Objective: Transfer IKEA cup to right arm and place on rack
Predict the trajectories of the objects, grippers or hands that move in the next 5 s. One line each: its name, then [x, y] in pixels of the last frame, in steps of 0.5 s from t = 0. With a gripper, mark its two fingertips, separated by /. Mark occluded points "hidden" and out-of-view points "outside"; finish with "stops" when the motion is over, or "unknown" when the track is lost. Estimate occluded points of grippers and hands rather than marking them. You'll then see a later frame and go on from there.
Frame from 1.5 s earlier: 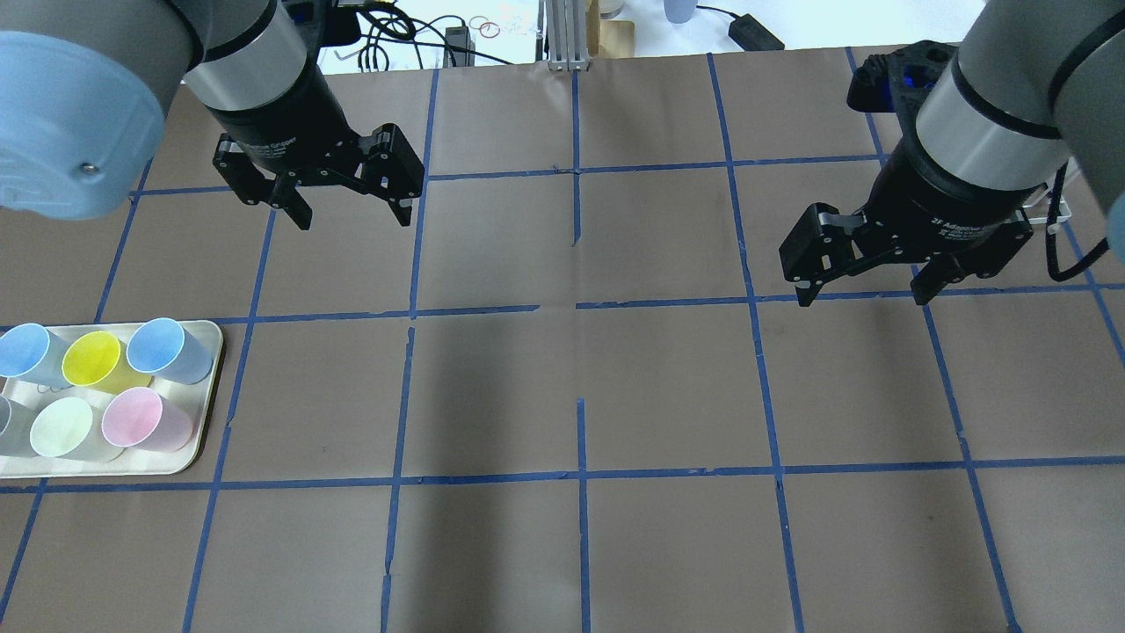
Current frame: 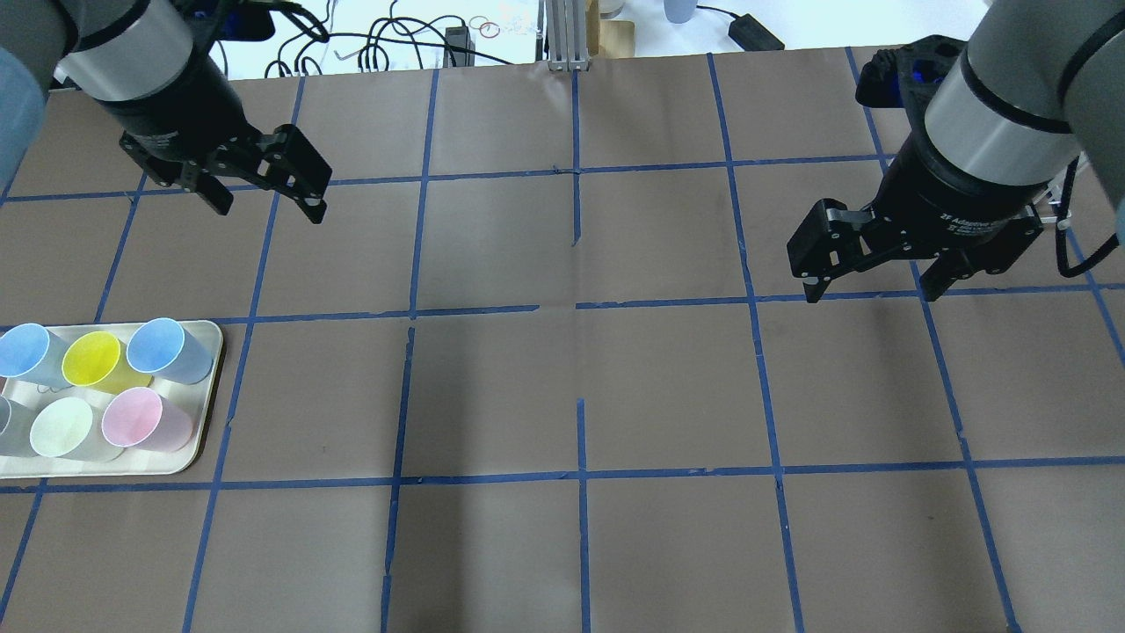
yellow plastic cup: [106, 362] [106, 362] [106, 362] [106, 362] [106, 362] [106, 362] [106, 362] [106, 362] [101, 361] [80, 348] [76, 306]
robot's left gripper: [231, 206]/[319, 214] [96, 204]/[169, 227] [4, 236]/[52, 275] [7, 268]/[34, 314] [29, 294]/[46, 339] [45, 305]/[60, 347] [57, 313]/[71, 354] [67, 326]/[76, 353] [73, 342]/[74, 343] [51, 329]/[51, 331] [31, 290]/[32, 291]
robot's right gripper: [814, 292]/[921, 291] [813, 286]/[920, 286] [810, 261]/[916, 261] [806, 250]/[910, 250] [806, 254]/[910, 254] [807, 256]/[910, 255] [807, 256]/[910, 254] [807, 258]/[910, 257] stops

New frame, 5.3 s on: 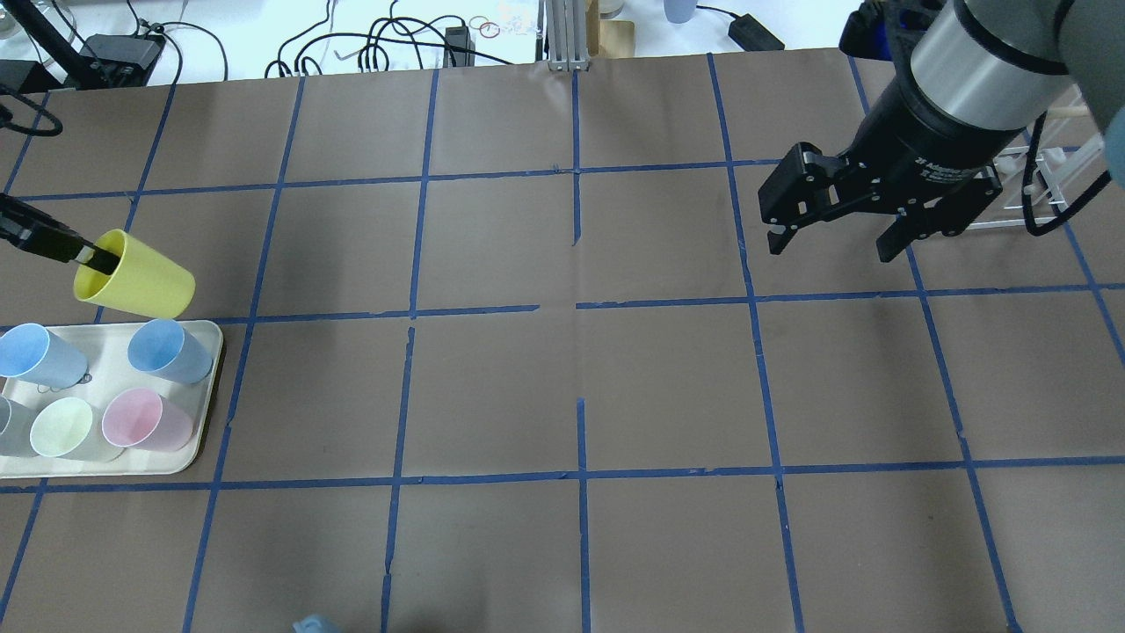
yellow plastic cup: [135, 276] [314, 207] [436, 146] [539, 98] [593, 99] [597, 104] [601, 108] [603, 111] [603, 111] [608, 104] [613, 96]
robot's left gripper: [102, 263]/[103, 264] [284, 209]/[284, 209] [434, 160]/[434, 159] [523, 121]/[523, 119] [575, 126]/[575, 125] [580, 133]/[580, 131] [581, 136]/[582, 135] [583, 139]/[583, 137] stops
robot's right gripper: [775, 243]/[875, 251] [695, 125]/[765, 183] [694, 10]/[717, 119] outside/[713, 111] outside/[697, 85] outside/[682, 83] outside/[655, 107] [651, 15]/[647, 127] [634, 28]/[633, 133] [624, 45]/[624, 120] [627, 38]/[627, 115]

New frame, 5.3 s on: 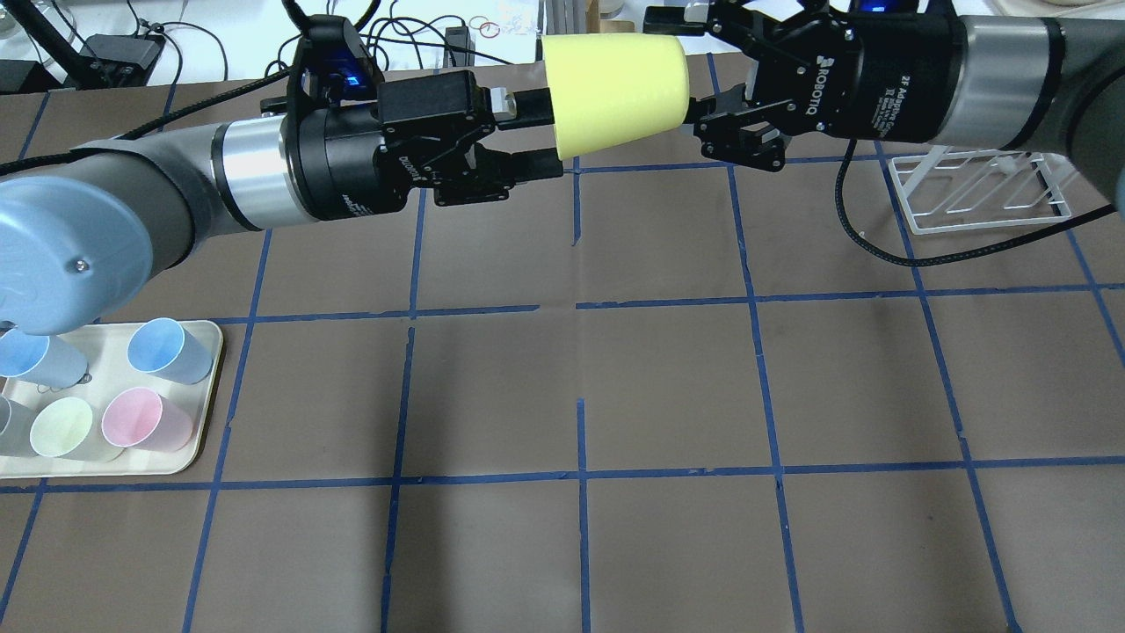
yellow plastic cup: [617, 91] [702, 58] [785, 119] [870, 186] [973, 199] [1005, 189] [1019, 172] [1034, 155] [1026, 158] [1014, 168] [1002, 178]
robot's left gripper: [570, 159]/[570, 114] [548, 201]/[560, 161] [472, 256]/[519, 244] [350, 260]/[422, 259] [265, 231]/[347, 241] [242, 206]/[327, 215] [249, 205]/[338, 201] [256, 195]/[348, 189] [256, 192]/[347, 187] [259, 183]/[350, 176] [258, 181]/[349, 175]
robot's right gripper: [644, 26]/[642, 103] outside/[721, 64] [802, 60]/[813, 120] [866, 162]/[902, 182] [961, 171]/[1007, 158] [1000, 144]/[1048, 123] [1021, 128]/[1066, 108] [1021, 125]/[1065, 106] [1014, 129]/[1056, 110] [1002, 138]/[1043, 120] [990, 151]/[1029, 134]

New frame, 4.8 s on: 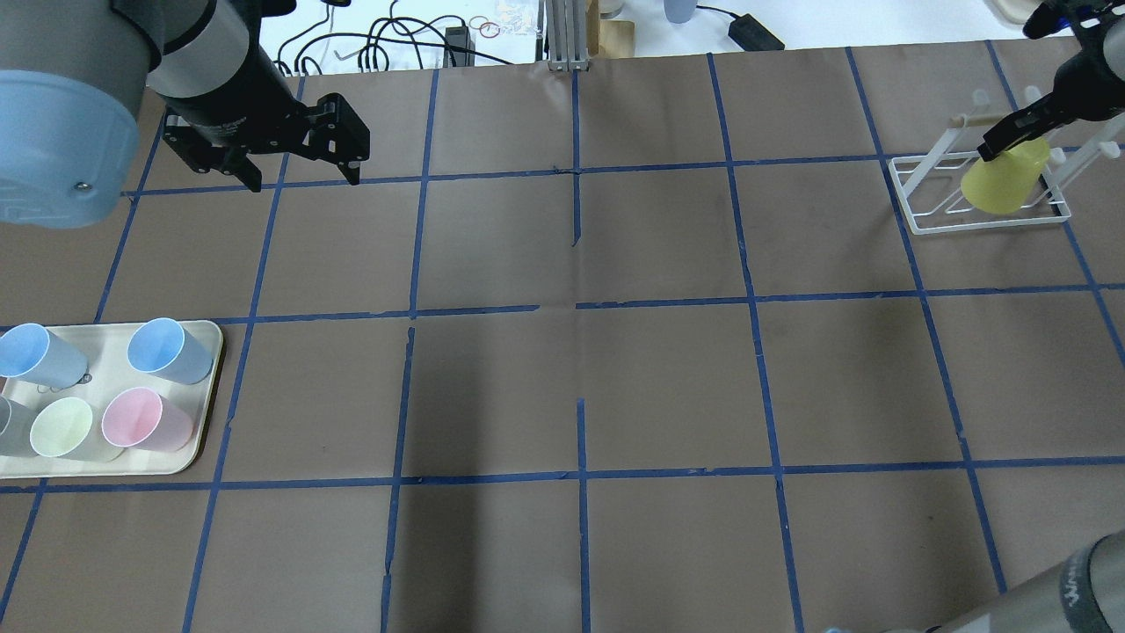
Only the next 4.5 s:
yellow plastic cup: [1006, 174] [998, 182] [991, 187] [988, 188] [988, 188] [988, 188] [988, 188] hidden [988, 188] [988, 188]
robot's right gripper: [995, 146]/[1034, 129] [987, 154]/[1026, 138] [982, 158]/[1026, 142] [996, 149]/[1061, 128] [1016, 171]/[1100, 160] [960, 203]/[1059, 202] [924, 224]/[1036, 223] [851, 246]/[957, 244] [816, 269]/[917, 264] [813, 252]/[913, 248]

